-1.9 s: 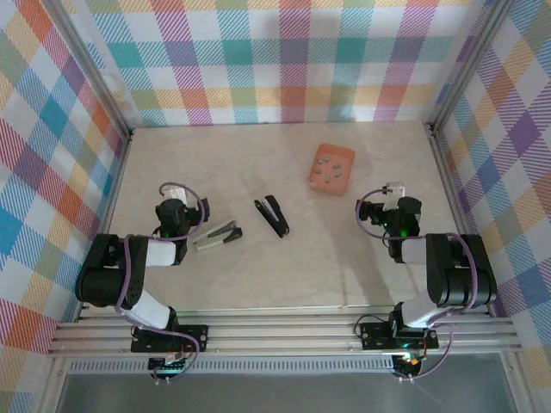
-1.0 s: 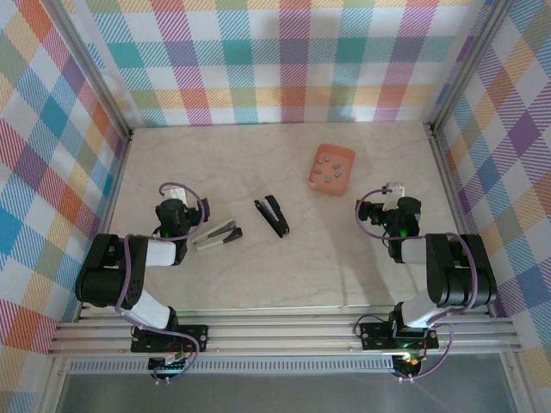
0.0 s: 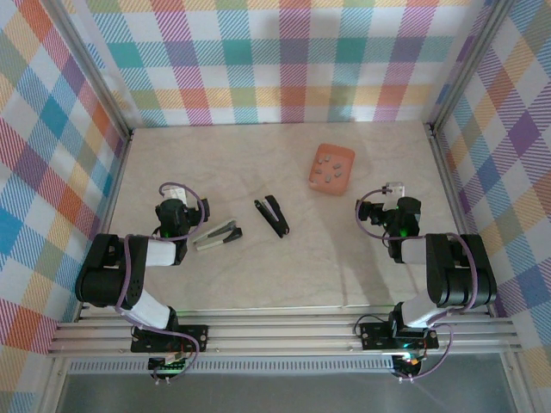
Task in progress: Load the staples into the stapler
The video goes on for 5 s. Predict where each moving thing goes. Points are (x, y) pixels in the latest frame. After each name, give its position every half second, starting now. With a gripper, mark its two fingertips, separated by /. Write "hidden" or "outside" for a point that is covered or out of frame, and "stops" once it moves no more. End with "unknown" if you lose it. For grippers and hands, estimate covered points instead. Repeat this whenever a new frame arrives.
black stapler: (272, 216) (272, 216) (272, 216) (272, 216) (272, 216) (272, 216) (278, 219) (286, 224) (285, 221) (281, 216) (279, 213)
robot's left gripper: (171, 204)/(200, 200) (171, 204)/(200, 200) (170, 204)/(199, 200) (180, 194)/(202, 188) (193, 228)/(211, 217) (193, 233)/(211, 222) (193, 236)/(212, 225) (200, 224)/(217, 215) (242, 205)/(253, 201) (262, 205)/(274, 203) (277, 209)/(285, 207)
robot's right gripper: (361, 199)/(388, 198) (361, 199)/(388, 198) (361, 199)/(388, 198) (339, 182)/(367, 181) (284, 216)/(310, 205) (265, 219)/(283, 207) (267, 216)/(278, 208) (276, 223)/(284, 217) (278, 224)/(284, 216) (279, 216)/(286, 207) (279, 214)/(285, 204)

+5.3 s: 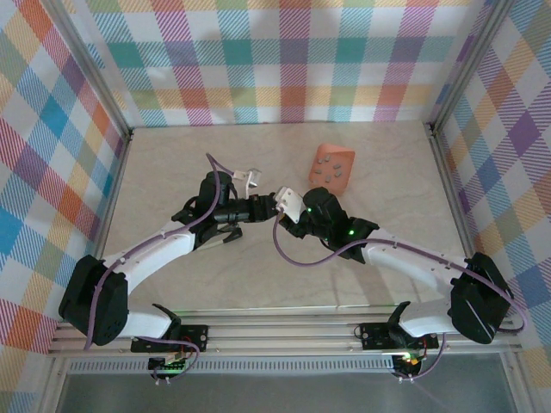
black stapler: (279, 213) (271, 212) (264, 227) (258, 240) (259, 240) (267, 236) (279, 226) (274, 212) (262, 197) (260, 185) (268, 188)
robot's left gripper: (278, 207)/(284, 206) (271, 207)/(278, 211) (267, 219)/(270, 229) (266, 231)/(267, 243) (267, 232)/(267, 244) (267, 228)/(267, 240) (258, 210)/(259, 222) (252, 186)/(254, 197) (245, 171)/(248, 183) (247, 168)/(254, 178) (259, 177)/(268, 185)
robot's right gripper: (279, 214)/(286, 203) (280, 221)/(293, 202) (289, 217)/(303, 201) (281, 240)/(285, 216) (272, 244)/(272, 227) (282, 233)/(282, 226) (315, 226)/(316, 219) (321, 227)/(322, 221) (322, 225)/(329, 213) (318, 195)/(328, 197) (302, 194)/(310, 212)

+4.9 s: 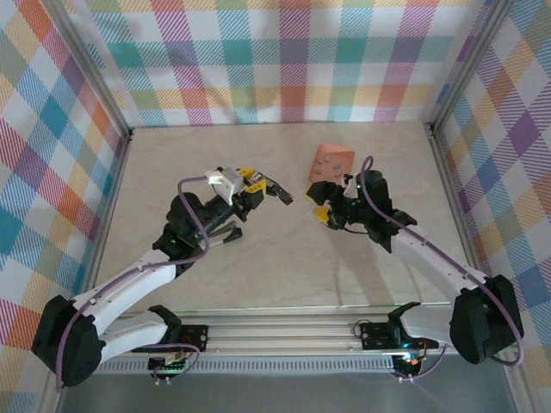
black stapler: (267, 186) (271, 194) (272, 194) (272, 201) (268, 209) (275, 210) (273, 210) (271, 208) (268, 208) (271, 212) (288, 216)
robot's left gripper: (256, 173)/(265, 181) (264, 184)/(274, 191) (263, 186)/(273, 193) (265, 191)/(275, 198) (231, 201)/(253, 213) (223, 225)/(249, 234) (242, 226)/(265, 229) (256, 218)/(271, 219) (267, 219)/(269, 219) (260, 225)/(263, 224) (283, 223)/(287, 222)
robot's right gripper: (305, 193)/(314, 209) (290, 195)/(294, 218) (286, 187)/(285, 212) (281, 191)/(280, 202) (277, 195)/(279, 201) (269, 197)/(272, 200) (261, 196)/(264, 198) (259, 195)/(262, 196) (257, 192)/(265, 195) (274, 197)/(292, 202) (305, 213)/(326, 219)

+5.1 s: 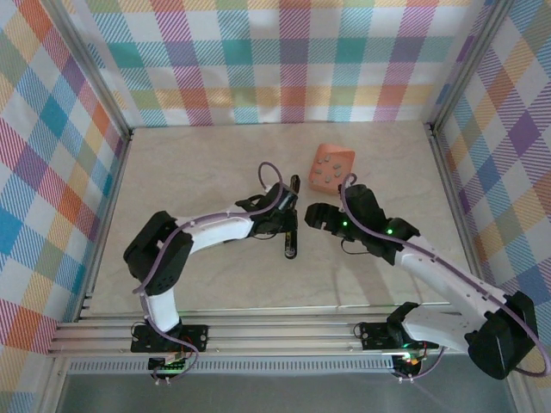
beige and grey stapler: (218, 235) hidden (218, 235) (218, 235) (218, 235) (218, 235) (221, 233) (229, 227) (238, 222) (248, 239) (250, 241)
robot's left gripper: (289, 222)/(293, 222) (296, 230)/(299, 230) (279, 228)/(300, 227) (219, 210)/(238, 220) (203, 224)/(216, 246) (208, 232)/(217, 247) (212, 231)/(221, 246) (218, 233)/(222, 239) (237, 224)/(239, 230) (252, 242)/(251, 250) (254, 243)/(253, 251)
robot's right gripper: (309, 214)/(331, 220) (320, 222)/(342, 228) (320, 223)/(343, 229) (317, 222)/(338, 227) (318, 222)/(338, 227) (322, 225)/(342, 230) (323, 229)/(343, 234) (325, 230)/(345, 235) (312, 234)/(331, 230) (286, 246)/(296, 220) (268, 251)/(269, 226)

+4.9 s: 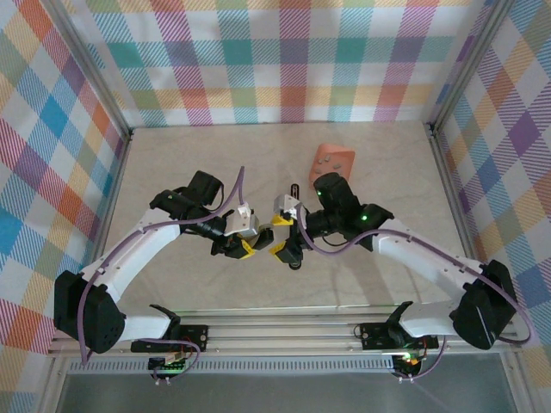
beige and grey stapler: (250, 241) (251, 242) (261, 239) (274, 235) (269, 236) stops
robot's left gripper: (254, 243)/(253, 251) (256, 244)/(255, 253) (256, 230)/(256, 254) (251, 222)/(258, 244) (260, 225)/(266, 244) (270, 225)/(274, 238) (276, 226)/(278, 233) (279, 225)/(281, 234) (272, 230)/(274, 238) (273, 231)/(275, 239) (271, 226)/(274, 233)
robot's right gripper: (270, 251)/(272, 224) (265, 247)/(264, 227) (269, 239)/(270, 232) (281, 225)/(288, 226) (275, 221)/(282, 224) (273, 222)/(280, 226) (274, 220)/(280, 224) (283, 221)/(297, 226) (295, 220)/(305, 226) (287, 230)/(296, 235) (293, 238)/(298, 242)

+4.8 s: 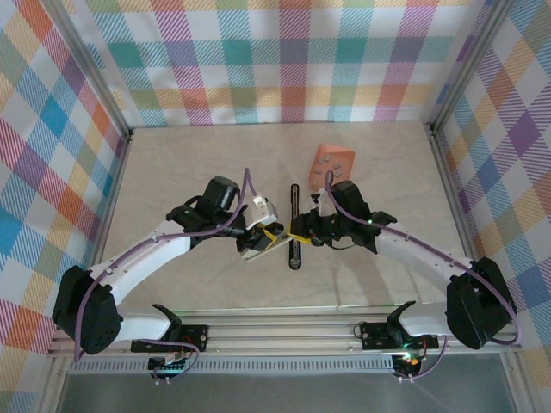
beige and grey stapler: (266, 241) (269, 234) (265, 213) (263, 209) (264, 206) (265, 203) (264, 198) (266, 200) (269, 201) stops
robot's left gripper: (273, 230)/(275, 238) (274, 211)/(277, 218) (272, 187)/(276, 195) (266, 186)/(271, 194) (268, 182)/(273, 189) (268, 176)/(273, 183) (265, 164)/(271, 170) (263, 168)/(269, 173) (261, 170)/(266, 176) (266, 174)/(270, 182) (267, 175)/(270, 183)
robot's right gripper: (289, 231)/(294, 235) (296, 251)/(302, 254) (288, 249)/(297, 253) (289, 230)/(302, 228) (282, 233)/(292, 212) (269, 237)/(275, 215) (265, 242)/(271, 223) (266, 236)/(274, 215) (285, 216)/(292, 195) (274, 216)/(272, 198) (270, 218)/(266, 204)

